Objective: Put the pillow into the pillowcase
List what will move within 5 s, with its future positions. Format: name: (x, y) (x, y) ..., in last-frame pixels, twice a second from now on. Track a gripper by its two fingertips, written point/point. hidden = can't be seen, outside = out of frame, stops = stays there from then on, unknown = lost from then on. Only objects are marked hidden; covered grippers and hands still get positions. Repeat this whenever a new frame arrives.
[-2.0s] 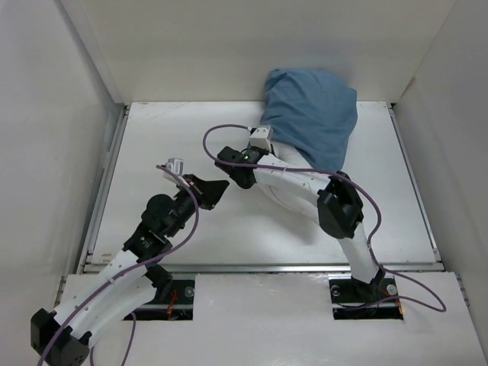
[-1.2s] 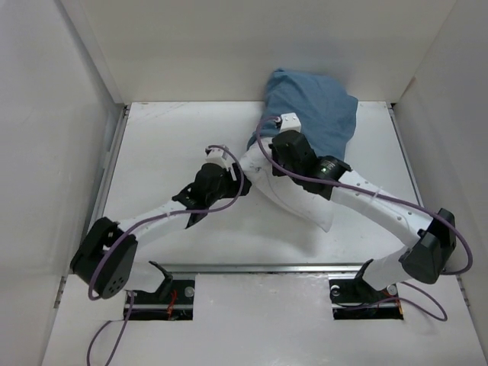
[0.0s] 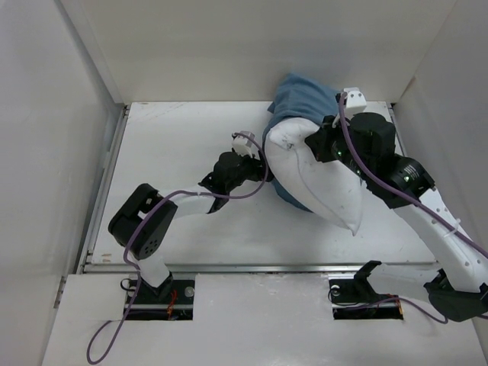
white pillow: (316, 158) (296, 157) (274, 157) (258, 160) (242, 163) (235, 163) (235, 163) (239, 162) (239, 162) (238, 161) (228, 157)
blue pillowcase: (311, 130) (290, 119) (265, 109) (239, 119) (213, 129) (201, 131) (205, 133) (211, 142) (211, 142) (210, 140) (204, 133)
robot's left gripper: (263, 161)/(279, 165) (264, 160)/(265, 160) (241, 165)/(242, 165) (235, 168)/(236, 168) (221, 181)/(222, 181) (225, 189)/(226, 189) (223, 192)/(224, 192) (214, 176)/(241, 176) (221, 190)/(238, 189) (233, 188)/(234, 188) (243, 190)/(244, 191)
robot's right gripper: (307, 137)/(307, 137) (306, 146)/(306, 146) (293, 171)/(293, 171) (264, 166)/(265, 166) (255, 174)/(279, 162) (230, 171)/(252, 155) (249, 174)/(249, 174) (249, 181)/(249, 181) (248, 180)/(248, 180) (250, 178)/(250, 178) (229, 164)/(229, 164)

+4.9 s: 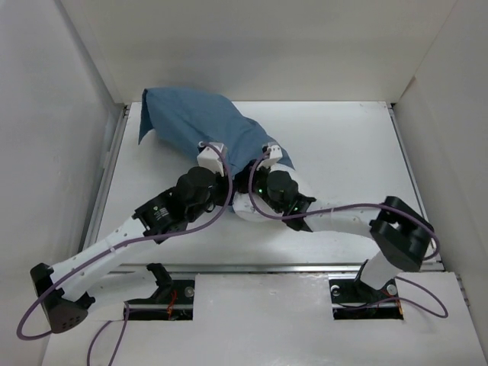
white pillow: (233, 159) (213, 151) (201, 161) (197, 179) (200, 181) (200, 181) (199, 180) (193, 172) (182, 158) (197, 159) (224, 163)
blue pillowcase: (207, 133) (191, 134) (176, 151) (167, 176) (175, 183) (175, 183) (173, 182) (165, 172) (154, 151) (168, 156) (187, 163)
robot's left gripper: (237, 185)/(239, 185) (250, 190)/(251, 191) (249, 189)/(249, 189) (236, 194)/(260, 201) (223, 174)/(254, 174) (243, 171)/(266, 174) (249, 168)/(250, 169) (278, 145)/(279, 145) (293, 161)/(294, 162) (336, 186)/(337, 186) (273, 155)/(310, 166)
robot's right gripper: (229, 170)/(229, 170) (236, 142)/(236, 142) (234, 132)/(246, 138) (221, 166)/(240, 162) (266, 179)/(290, 179) (303, 173)/(325, 183) (271, 179)/(289, 185) (257, 171)/(257, 171) (245, 166)/(245, 166) (256, 169)/(256, 169) (292, 164)/(292, 165)

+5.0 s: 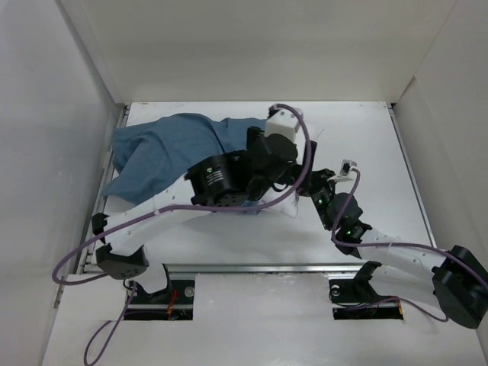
white pillow: (224, 163) (221, 164) (221, 164) (207, 175) (202, 185) (204, 191) (205, 198) (203, 199) (200, 197) (195, 195) (172, 193)
blue pillowcase: (187, 163) (188, 162) (188, 162) (179, 180) (177, 195) (179, 200) (181, 206) (181, 207) (180, 206) (177, 201) (157, 198)
robot's left gripper: (273, 155)/(309, 166) (255, 182)/(287, 190) (250, 174)/(253, 174) (281, 182)/(282, 182) (283, 187)/(303, 202) (265, 172)/(298, 186) (228, 149)/(260, 150) (254, 149)/(265, 151) (259, 145)/(260, 145) (282, 141)/(282, 141) (318, 166)/(322, 169)
robot's right gripper: (292, 164)/(292, 165) (288, 172)/(288, 172) (288, 173)/(288, 173) (269, 169)/(269, 169) (275, 146)/(275, 146) (281, 166)/(285, 169) (286, 177)/(302, 188) (294, 162)/(315, 175) (269, 159)/(281, 164) (248, 164)/(248, 164) (247, 169)/(249, 170)

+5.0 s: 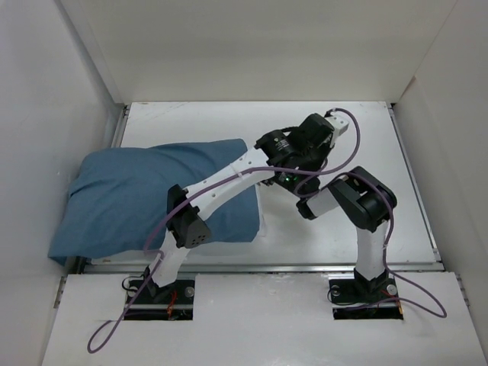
white pillow: (172, 193) (172, 193) (174, 193) (216, 177) (234, 166) (246, 165) (258, 168) (263, 168) (260, 173) (246, 177) (224, 172)
blue pillowcase: (157, 198) (157, 198) (159, 197) (194, 182) (209, 177) (223, 176) (235, 175) (238, 174) (232, 177) (217, 179) (197, 172)
robot's left gripper: (319, 167)/(320, 168) (253, 148)/(288, 154) (230, 173)/(256, 176) (263, 156)/(265, 157) (275, 119)/(277, 120) (276, 129)/(279, 130) (277, 119)/(309, 132) (330, 118)/(349, 134) (331, 167)/(332, 168) (296, 161)/(306, 164) (273, 157)/(298, 167)
robot's right gripper: (243, 168)/(244, 169) (284, 168)/(288, 176) (304, 145)/(314, 150) (311, 157)/(325, 164) (302, 158)/(316, 166) (290, 165)/(290, 165) (313, 165)/(313, 165) (313, 167)/(313, 167) (318, 180)/(318, 180) (298, 184)/(298, 184) (282, 181)/(282, 181)

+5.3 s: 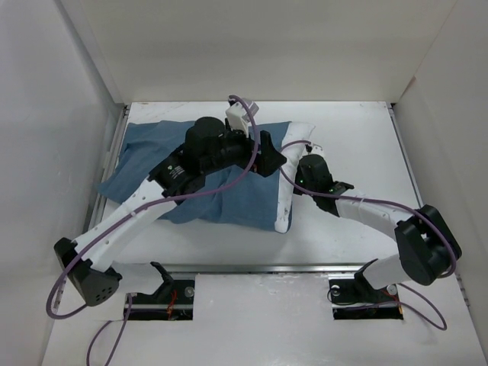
white pillow: (226, 172) (233, 169) (242, 166) (251, 163) (261, 161) (276, 140) (278, 129) (275, 122) (274, 118) (285, 136) (293, 157)
blue pillowcase: (199, 172) (203, 170) (209, 168) (220, 167) (232, 166) (253, 153) (262, 146) (261, 141) (268, 137) (308, 137) (327, 149)
robot's left gripper: (262, 147)/(286, 159) (252, 156)/(278, 164) (265, 144)/(295, 152) (276, 160)/(279, 160) (276, 157)/(279, 157) (273, 90)/(294, 95) (268, 97)/(293, 104) (258, 93)/(279, 98) (241, 69)/(266, 74) (205, 76)/(246, 80) (193, 159)/(219, 154)
robot's right gripper: (282, 181)/(282, 181) (284, 168)/(284, 168) (282, 172)/(282, 172) (309, 181)/(309, 181) (319, 177)/(319, 177) (327, 114)/(327, 114) (325, 118)/(325, 118) (325, 117)/(325, 117) (333, 73)/(333, 73) (328, 54)/(328, 54) (309, 72)/(309, 72)

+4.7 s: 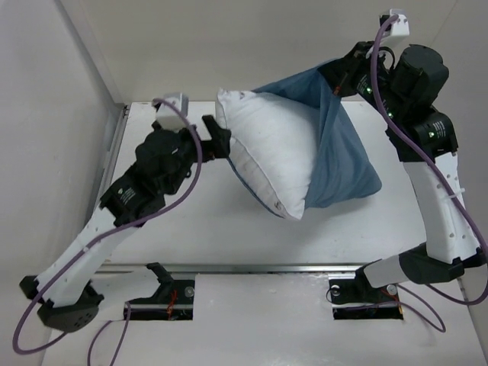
white pillow: (288, 151) (297, 163) (303, 175) (305, 169) (299, 183) (288, 188) (279, 192) (287, 178) (294, 164) (297, 157) (297, 156)
blue pillowcase: (320, 143) (327, 153) (323, 165) (322, 160) (314, 172) (303, 177) (293, 181) (303, 170) (313, 158) (317, 153) (317, 153)
robot's left gripper: (195, 132)/(228, 130) (214, 178)/(237, 175) (244, 187)/(245, 187) (248, 170)/(250, 170) (224, 187)/(246, 184) (195, 206)/(212, 195) (218, 214)/(219, 213) (224, 162)/(224, 161) (213, 195)/(219, 192) (222, 200)/(223, 199) (240, 189)/(240, 189)
robot's right gripper: (322, 62)/(322, 62) (265, 117)/(265, 117) (233, 160)/(233, 160) (219, 161)/(219, 161) (206, 175)/(221, 168) (248, 139)/(274, 136) (265, 180)/(291, 179) (256, 150)/(283, 147) (246, 176)/(270, 168) (236, 203)/(243, 200) (236, 197)/(236, 197)

